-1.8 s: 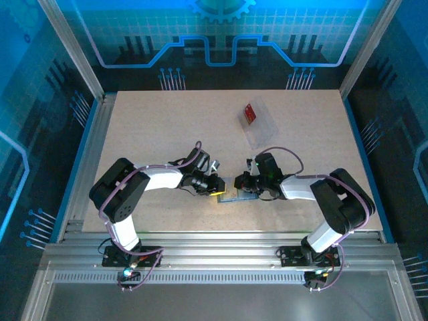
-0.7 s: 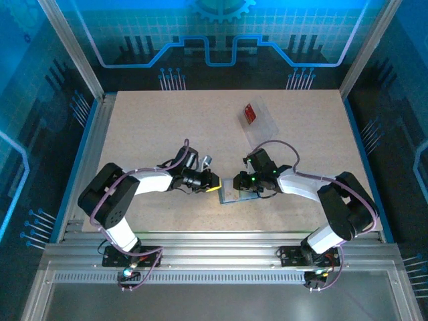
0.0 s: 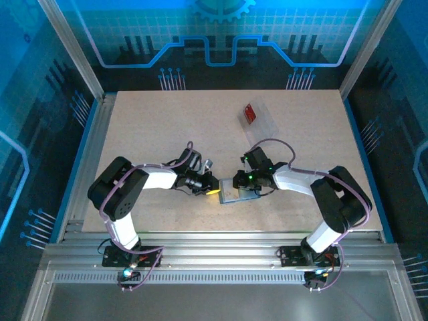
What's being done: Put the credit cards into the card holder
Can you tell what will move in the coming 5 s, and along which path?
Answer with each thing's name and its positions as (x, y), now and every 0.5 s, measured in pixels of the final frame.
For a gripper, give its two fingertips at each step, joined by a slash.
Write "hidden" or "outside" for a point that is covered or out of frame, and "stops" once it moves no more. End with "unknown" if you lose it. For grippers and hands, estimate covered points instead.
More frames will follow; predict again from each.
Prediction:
robot's right gripper: (234, 185)/(237, 185) (232, 183)/(236, 184) (236, 184)/(238, 184) (234, 185)/(235, 185) (239, 172)/(245, 172) (245, 179)/(250, 178) (244, 180)/(245, 180) (242, 180)/(243, 180) (232, 179)/(233, 179) (225, 181)/(232, 180) (230, 184)/(237, 183)

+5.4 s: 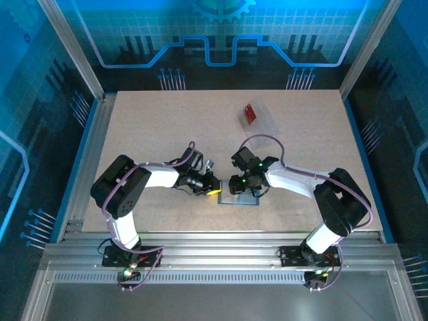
robot's left gripper: (219, 191)/(221, 190) (219, 191)/(221, 190) (219, 191)/(221, 190) (219, 191)/(221, 190) (220, 191)/(221, 190) (213, 187)/(217, 185) (207, 185)/(213, 180) (206, 181)/(213, 177) stops
robot's right gripper: (233, 190)/(241, 189) (237, 195)/(246, 195) (239, 192)/(247, 192) (244, 187)/(245, 187) (236, 186)/(240, 186) (222, 187)/(229, 187) (217, 181)/(226, 181) (233, 135)/(241, 134) (243, 112)/(249, 111) (246, 109)/(253, 108) (246, 108)/(252, 108)

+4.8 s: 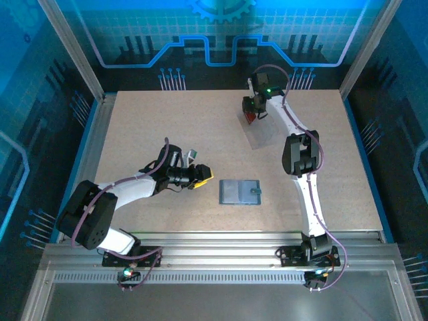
red credit card: (249, 114) (249, 114) (249, 114) (249, 114) (248, 114) (250, 117) (250, 118) (246, 126) (241, 141) (249, 181) (243, 178)
robot's left gripper: (206, 180)/(213, 176) (206, 180)/(213, 176) (206, 180)/(213, 176) (206, 180)/(213, 176) (206, 180)/(213, 176) (207, 180)/(213, 175) (207, 179)/(214, 174) (210, 185)/(218, 180) (216, 187)/(224, 185) (219, 191)/(225, 190) (219, 192)/(224, 191)
robot's right gripper: (246, 108)/(252, 108) (246, 108)/(253, 108) (246, 108)/(253, 108) (245, 112)/(249, 112) (247, 113)/(248, 113) (248, 115)/(249, 115) (250, 119)/(250, 119) (243, 102)/(243, 102) (243, 139)/(243, 139) (250, 180)/(251, 180) (245, 177)/(245, 177)

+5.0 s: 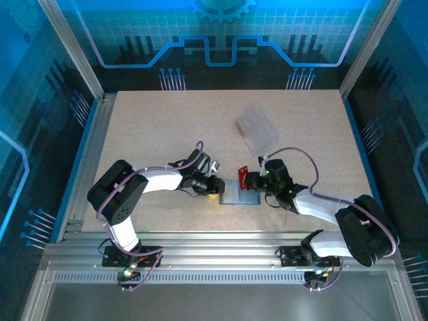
red credit card: (243, 178) (243, 180) (242, 180) (240, 181) (238, 183) (236, 189) (236, 190) (238, 192) (236, 191) stops
robot's right gripper: (245, 177)/(245, 177) (245, 178)/(245, 178) (243, 179)/(244, 179) (241, 179)/(242, 180) (239, 182)/(240, 182) (239, 188)/(239, 188) (237, 188)/(237, 189) (238, 192)/(243, 193) (239, 191)/(246, 193) (232, 190)/(238, 190) (230, 190)/(237, 190)

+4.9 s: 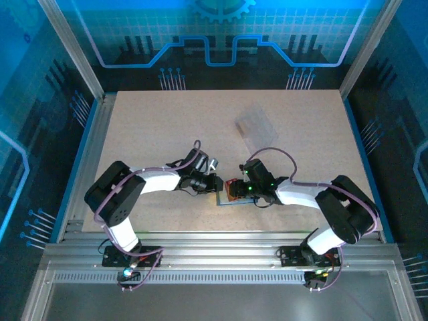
robot's right gripper: (230, 190)/(237, 190) (232, 188)/(239, 189) (235, 187)/(241, 187) (237, 186)/(238, 186) (236, 185)/(237, 185) (235, 186)/(235, 186) (232, 187)/(232, 187) (230, 189)/(235, 189) (236, 190)/(244, 190) (240, 181)/(247, 180) (244, 185)/(251, 184)

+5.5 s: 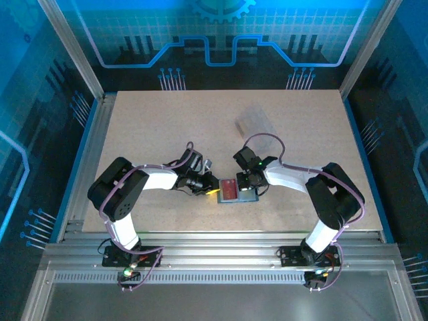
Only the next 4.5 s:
robot's right gripper: (246, 183)/(246, 183) (245, 182)/(248, 182) (246, 183)/(251, 181) (245, 183)/(249, 182) (245, 183)/(246, 183) (236, 180)/(237, 180) (221, 180)/(225, 180) (224, 175)/(230, 175) (241, 183)/(242, 183) (248, 184)/(255, 184)

